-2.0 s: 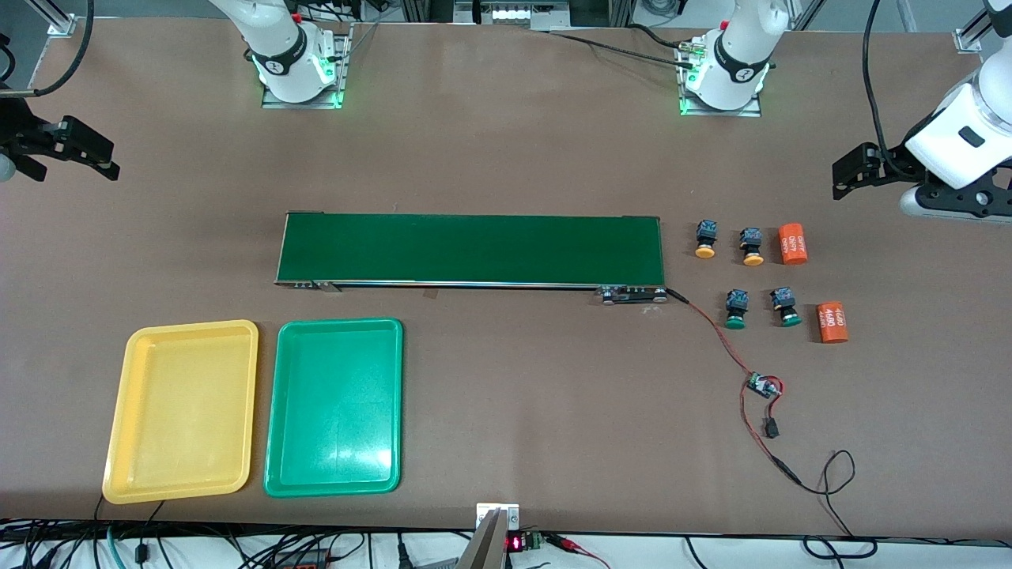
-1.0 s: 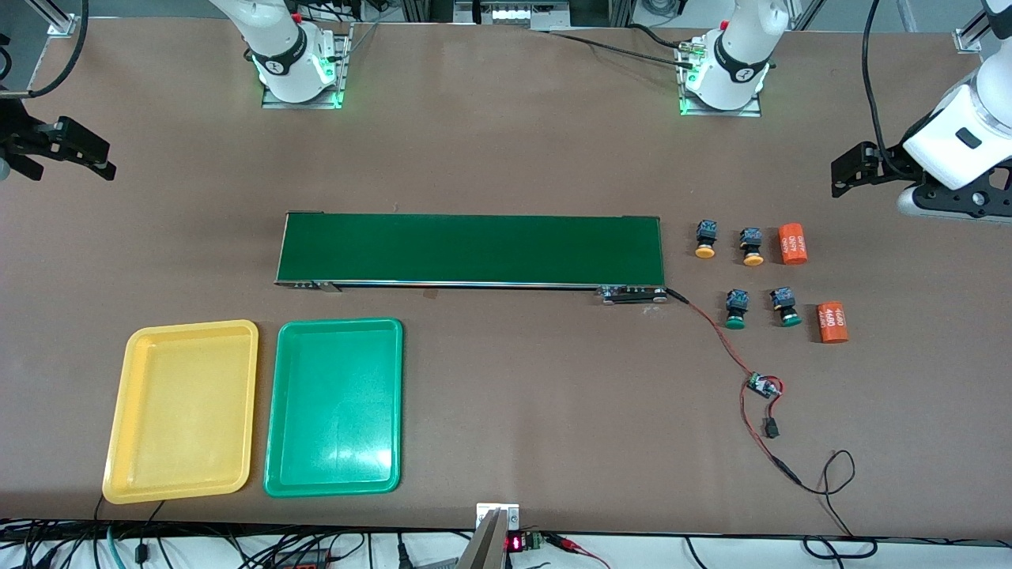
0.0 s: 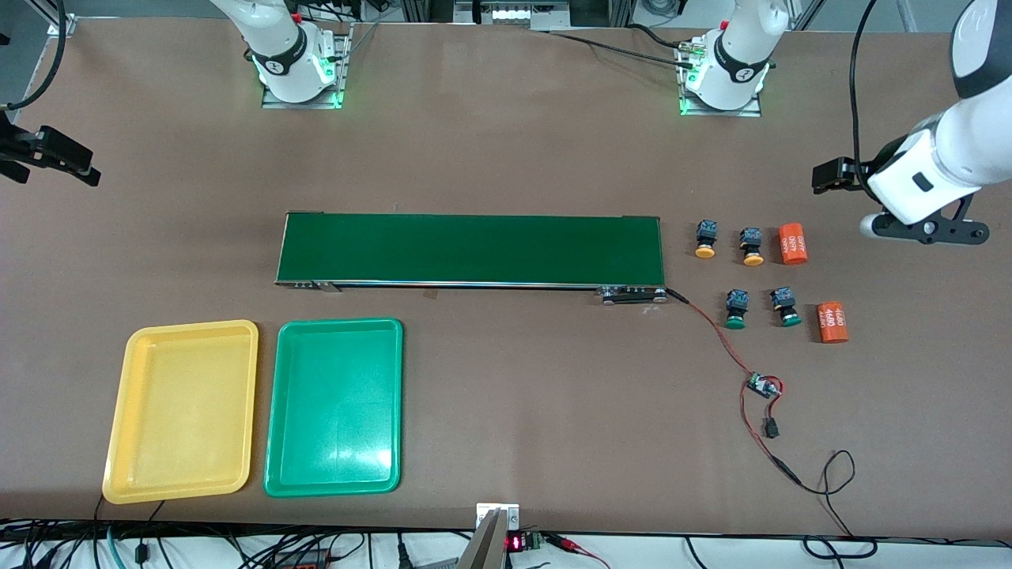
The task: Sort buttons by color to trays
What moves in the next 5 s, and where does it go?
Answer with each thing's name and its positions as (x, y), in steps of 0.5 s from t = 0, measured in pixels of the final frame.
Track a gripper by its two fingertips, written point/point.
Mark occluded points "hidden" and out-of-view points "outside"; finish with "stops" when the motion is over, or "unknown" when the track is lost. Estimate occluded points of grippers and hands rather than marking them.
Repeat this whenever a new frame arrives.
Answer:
orange cylinder: (832, 322) (832, 322) (832, 322) (832, 322) (832, 322) (832, 322) hidden hidden hidden hidden (593, 248)
robot's left gripper: (818, 188)/(879, 193) (843, 256)/(903, 257) (828, 311)/(878, 313) (828, 318)/(874, 321) (813, 328)/(853, 330) (819, 325)/(842, 326) (822, 304)/(848, 308) (726, 267)/(749, 280) (616, 252)/(626, 274) (588, 231)/(591, 253) (592, 237)/(593, 258)
robot's right gripper: (30, 178)/(95, 181) (37, 181)/(103, 183) (46, 194)/(110, 196) (50, 197)/(114, 198) (59, 198)/(123, 197) (52, 186)/(117, 186) stops

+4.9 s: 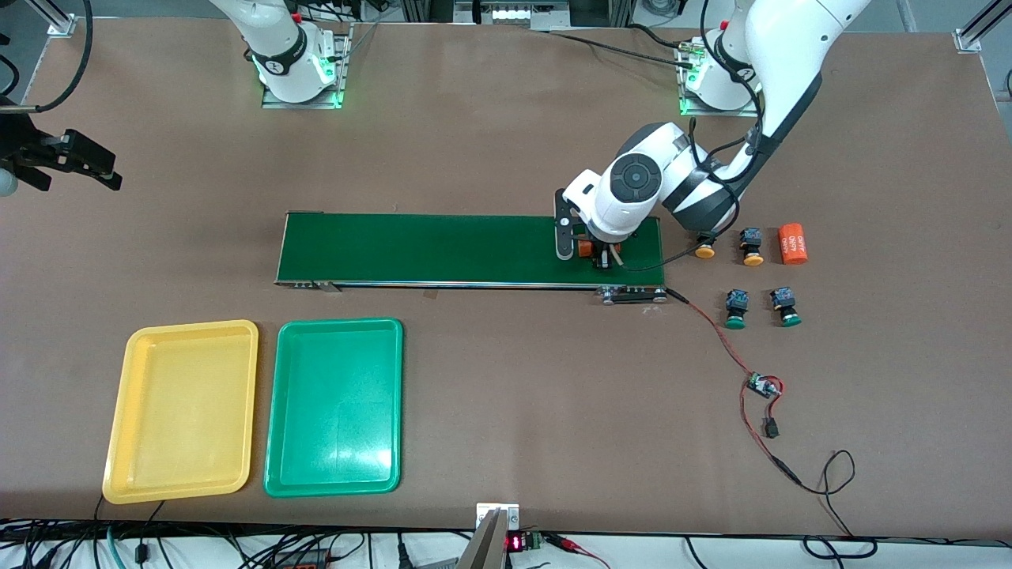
orange cylinder: (595, 248) (588, 247) (581, 246) (574, 245) (565, 245) (555, 245) (546, 245) (537, 245) (528, 245) (519, 245) (510, 245)
robot's left gripper: (592, 236)/(593, 258) (595, 228)/(599, 269) (635, 218)/(655, 261) (686, 238)/(733, 265) (707, 257)/(758, 269) (717, 295)/(762, 298) (713, 301)/(754, 306) (716, 303)/(747, 306) (723, 304)/(741, 305) (677, 279)/(696, 280) (601, 244)/(619, 242)

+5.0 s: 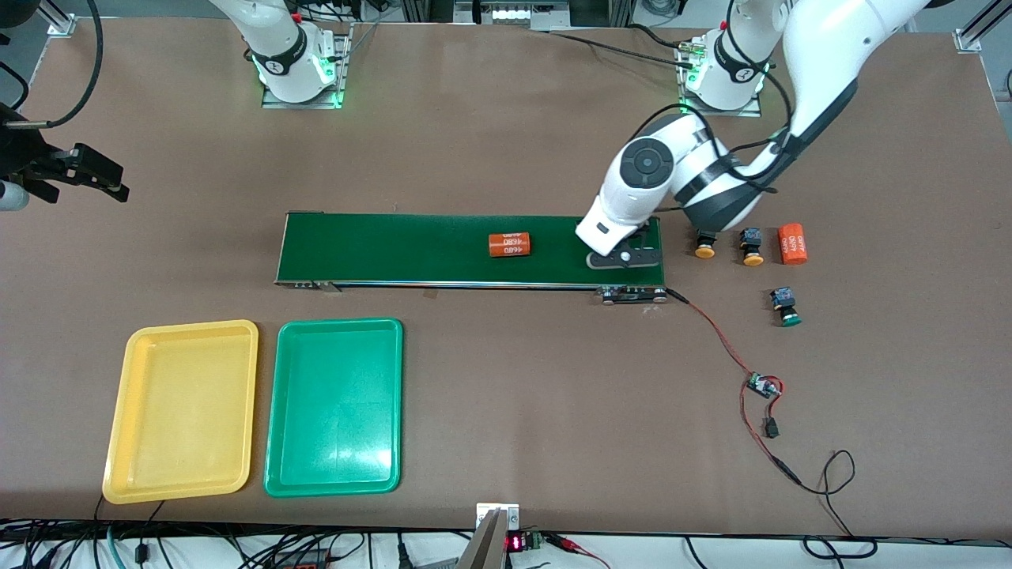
orange cylinder: (509, 245) (500, 245) (490, 246) (482, 247) (473, 247) (464, 247) (455, 247) (444, 247) (435, 246) (426, 246) (417, 245)
green push button: hidden hidden hidden (574, 245) (565, 245) (556, 245) (547, 245) (538, 245) (529, 245) (519, 245) (510, 245)
robot's left gripper: (595, 241)/(614, 240) (579, 240)/(597, 238) (586, 252)/(628, 247) (659, 273)/(707, 270) (755, 299)/(803, 294) (762, 309)/(804, 306) (757, 300)/(788, 298) (755, 302)/(775, 302) (679, 276)/(702, 277) (588, 238)/(610, 239) (570, 245)/(597, 246)
robot's right gripper: (59, 197)/(123, 197) (61, 198)/(125, 197) (58, 196)/(123, 195) (57, 196)/(122, 195) (57, 196)/(122, 195) (57, 196)/(122, 195) (56, 196)/(121, 196) (55, 196)/(120, 196) (66, 201)/(129, 201) (88, 219)/(148, 218) (112, 233)/(170, 230)

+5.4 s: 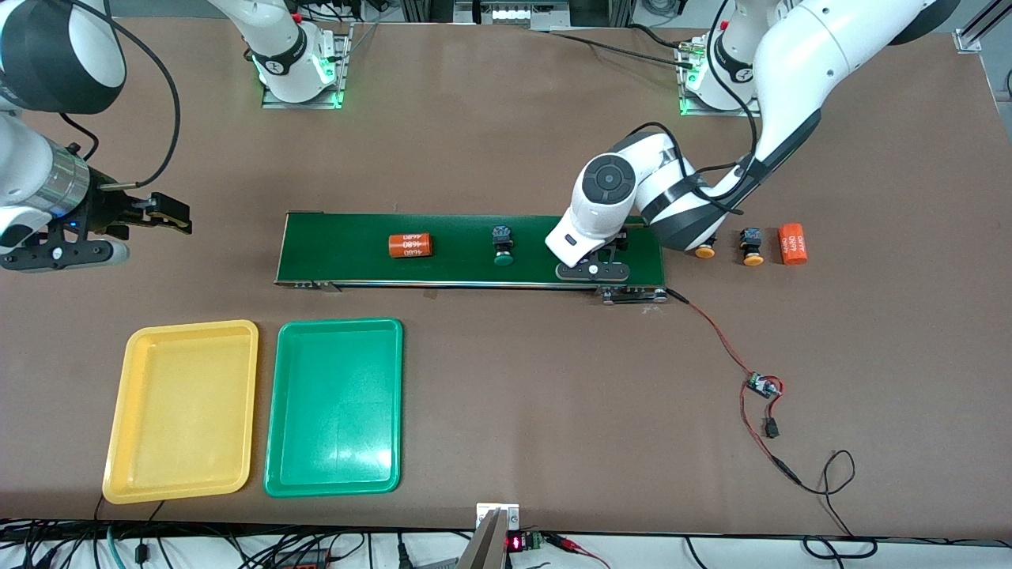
orange cylinder: (410, 245) (401, 245) (392, 245) (383, 245) (374, 245) (366, 245) (357, 245) (347, 245) (337, 245) (329, 245) hidden
orange cylinder: (792, 243) hidden hidden (792, 243) (792, 243) (792, 243) (792, 243) (799, 247) hidden (683, 248) (643, 251)
green push button: (503, 245) (494, 245) (484, 245) (476, 245) hidden hidden hidden hidden hidden hidden hidden
green push button: hidden hidden (558, 254) (551, 254) (542, 254) (533, 253) (524, 253) (515, 253) (506, 253) (498, 253) (488, 253)
robot's left gripper: (563, 250)/(605, 250) (602, 265)/(652, 261) (694, 289)/(747, 289) (772, 289)/(821, 290) (787, 256)/(832, 255) (785, 245)/(828, 247) (773, 242)/(811, 243) (785, 246)/(806, 247) (777, 252)/(800, 260) (700, 243)/(715, 261) (631, 239)/(639, 259)
robot's right gripper: (129, 234)/(187, 229) (190, 232)/(246, 229) (292, 236)/(345, 233) (387, 237)/(435, 233) (423, 242)/(468, 241) (429, 241)/(473, 240) (434, 238)/(476, 237) (430, 235)/(452, 235) (416, 249)/(436, 250) (369, 302)/(388, 306) (336, 350)/(355, 352)

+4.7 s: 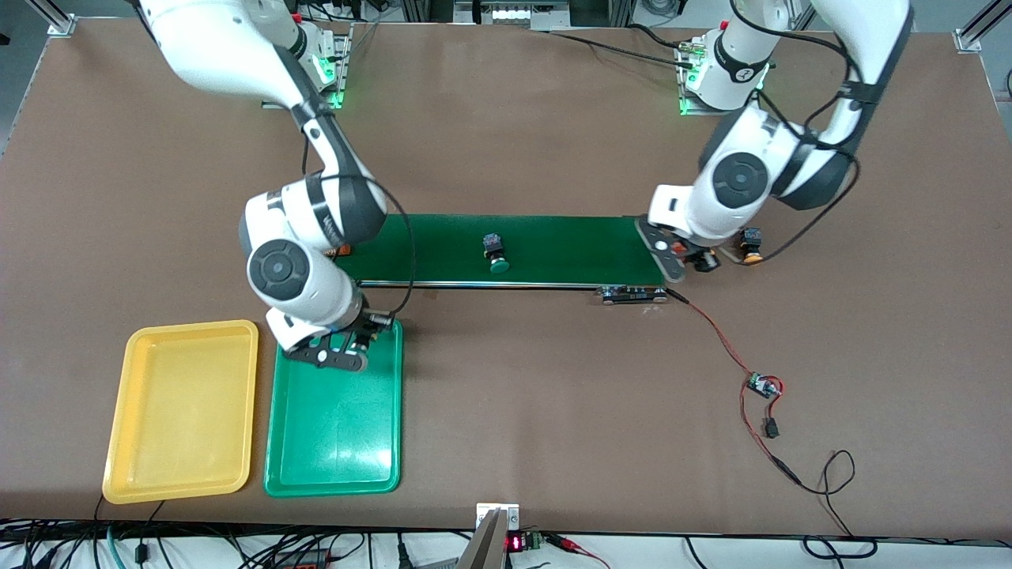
orange cylinder: (327, 245) hidden (307, 245) (304, 245) hidden (275, 248) (238, 266) stops
orange cylinder: (683, 248) (621, 253) (601, 250) (582, 246) (572, 244) (563, 243) (553, 243) (545, 243) (535, 243) (526, 243) (517, 243)
green push button: (495, 253) (484, 253) (475, 253) (467, 253) (457, 253) (446, 253) (437, 253) (429, 253) (421, 253) hidden hidden
robot's left gripper: (676, 239)/(688, 259) (614, 242)/(622, 263) (593, 236)/(602, 266) (616, 233)/(638, 273) (700, 247)/(742, 272) (736, 252)/(781, 258) (718, 250)/(759, 253) (689, 237)/(728, 240) (683, 228)/(720, 231) (689, 229)/(706, 230) (697, 228)/(715, 231)
robot's right gripper: (356, 325)/(376, 328) (322, 363)/(341, 364) (324, 378)/(343, 378) (305, 378)/(349, 377) (320, 341)/(366, 340) (354, 269)/(400, 267) (389, 233)/(434, 236) (398, 228)/(441, 230) (393, 240)/(435, 242) (389, 249)/(419, 251) (394, 255)/(413, 256)

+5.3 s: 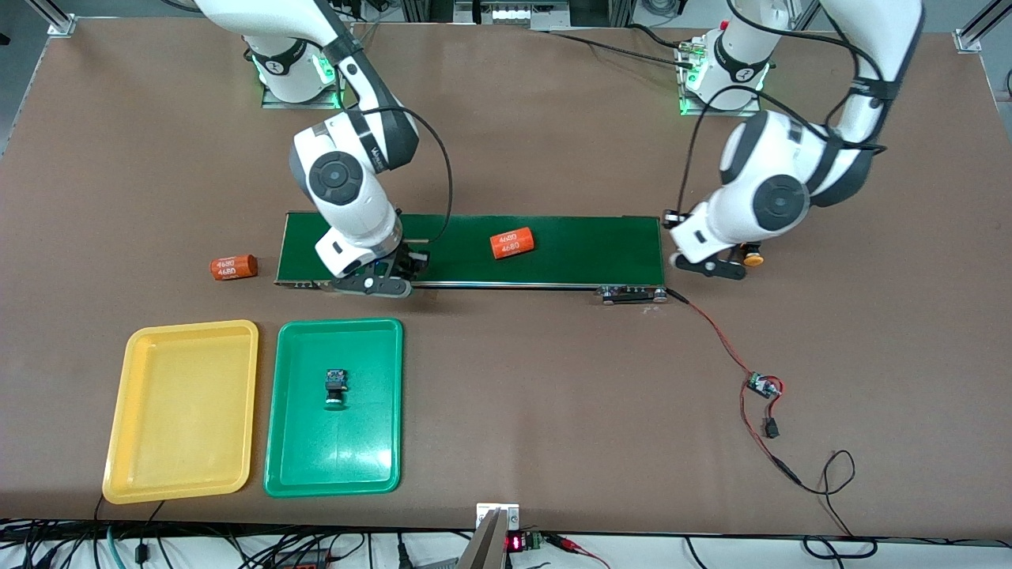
orange cylinder: (512, 243) (502, 243) (493, 243) (484, 243) (475, 242) (466, 242) (457, 242) (448, 242) (439, 242) (429, 242) (420, 242)
yellow push button: hidden hidden hidden hidden hidden (578, 250) (570, 250) (560, 250) (551, 250) (542, 250) (532, 250)
robot's left gripper: (673, 227)/(691, 230) (609, 230)/(627, 232) (592, 237)/(619, 241) (617, 233)/(662, 236) (715, 257)/(761, 251) (737, 240)/(781, 239) (728, 239)/(768, 240) (735, 239)/(754, 239) (743, 241)/(762, 242) (658, 237)/(677, 239) (609, 237)/(627, 239)
robot's right gripper: (391, 276)/(411, 277) (368, 330)/(388, 331) (368, 359)/(388, 361) (371, 376)/(390, 377) (353, 378)/(389, 382) (326, 357)/(373, 362) (294, 335)/(345, 341) (271, 324)/(324, 331) (259, 317)/(313, 323) (250, 315)/(305, 320) (249, 314)/(303, 320)

